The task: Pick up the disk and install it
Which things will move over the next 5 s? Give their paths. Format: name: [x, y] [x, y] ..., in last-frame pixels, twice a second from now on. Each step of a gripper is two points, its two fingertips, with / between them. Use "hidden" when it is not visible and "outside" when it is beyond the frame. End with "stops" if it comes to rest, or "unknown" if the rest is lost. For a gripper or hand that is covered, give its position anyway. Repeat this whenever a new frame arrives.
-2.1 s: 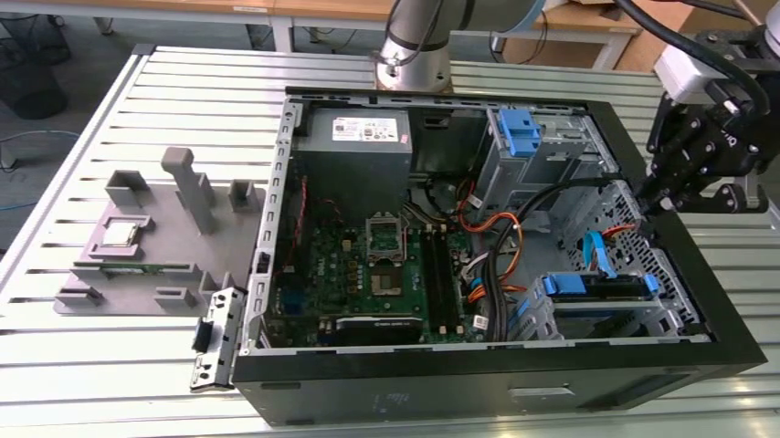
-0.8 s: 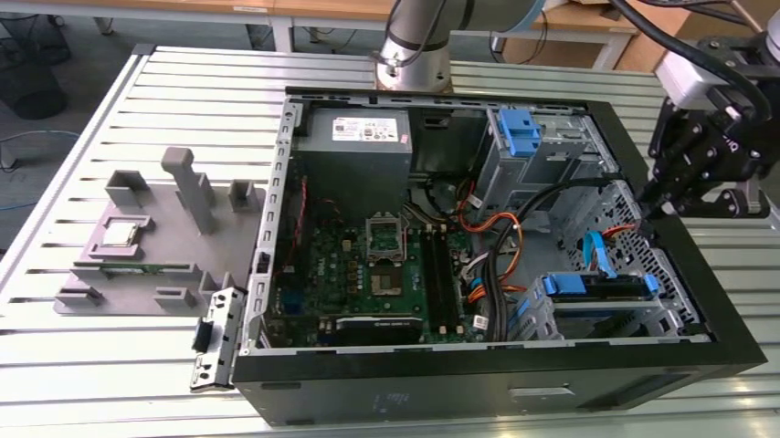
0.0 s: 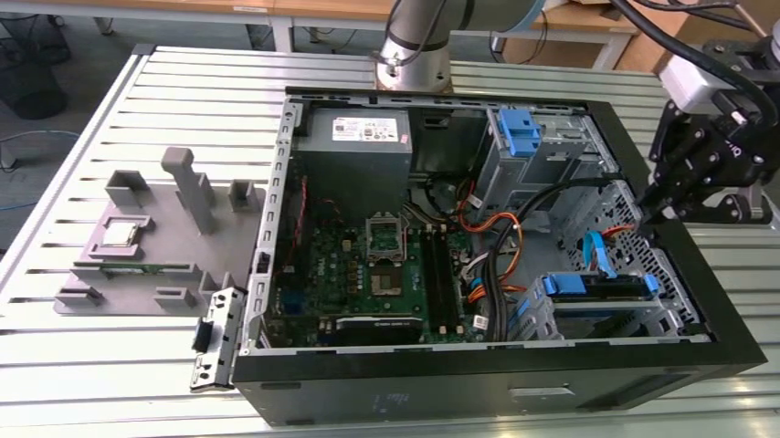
black SATA power connector with orange wires: [643, 230] [641, 231] [639, 234] [640, 240] [641, 245] [639, 248] [637, 251] [633, 254] [629, 256] stops
gripper: [642, 205]/[649, 220] [640, 208]/[646, 223] [639, 212]/[646, 227] [641, 218]/[647, 233] [643, 224]/[649, 239] [642, 228]/[649, 244] [639, 231]/[646, 247] [636, 234]/[642, 250] [630, 237]/[636, 253] stops

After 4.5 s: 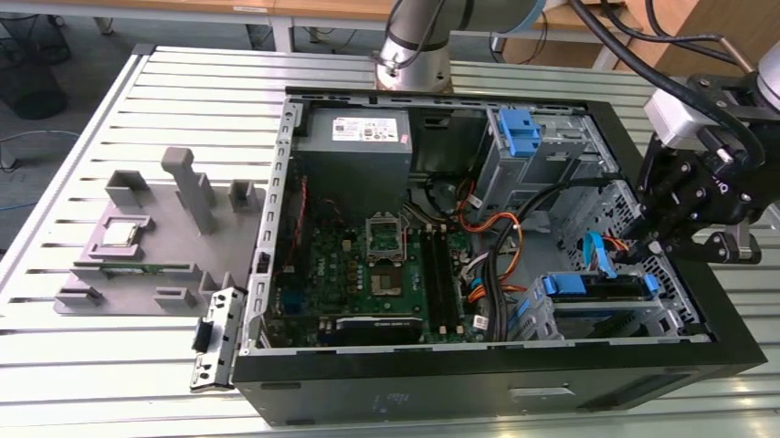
black SATA power connector with orange wires: [626, 257] [627, 258] [628, 260] [630, 264] [631, 271] [631, 273] stops
gripper: [629, 237]/[636, 253] [628, 234]/[638, 257] [629, 235]/[638, 257] [632, 240]/[641, 264] [634, 246]/[643, 269] [630, 246]/[640, 270] [628, 249]/[637, 273] [625, 249]/[634, 273] stops

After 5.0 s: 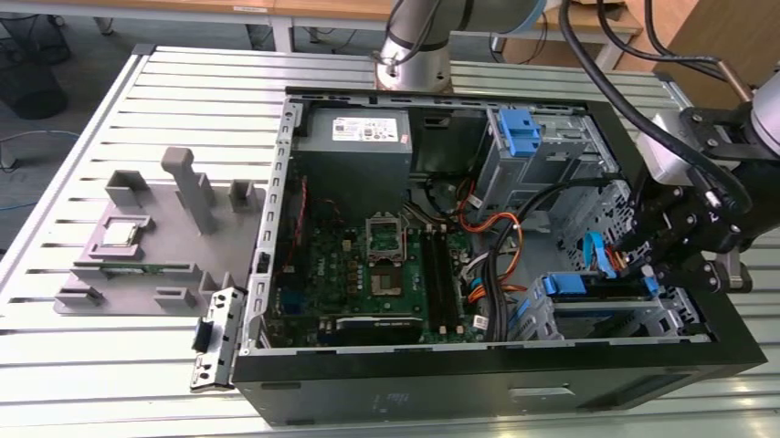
gripper: [621, 249]/[629, 273] [620, 250]/[628, 273] [620, 250]/[628, 273] [624, 245]/[632, 269] [629, 240]/[637, 265] [629, 239]/[638, 264] [630, 240]/[638, 263] [634, 251]/[634, 251] stops

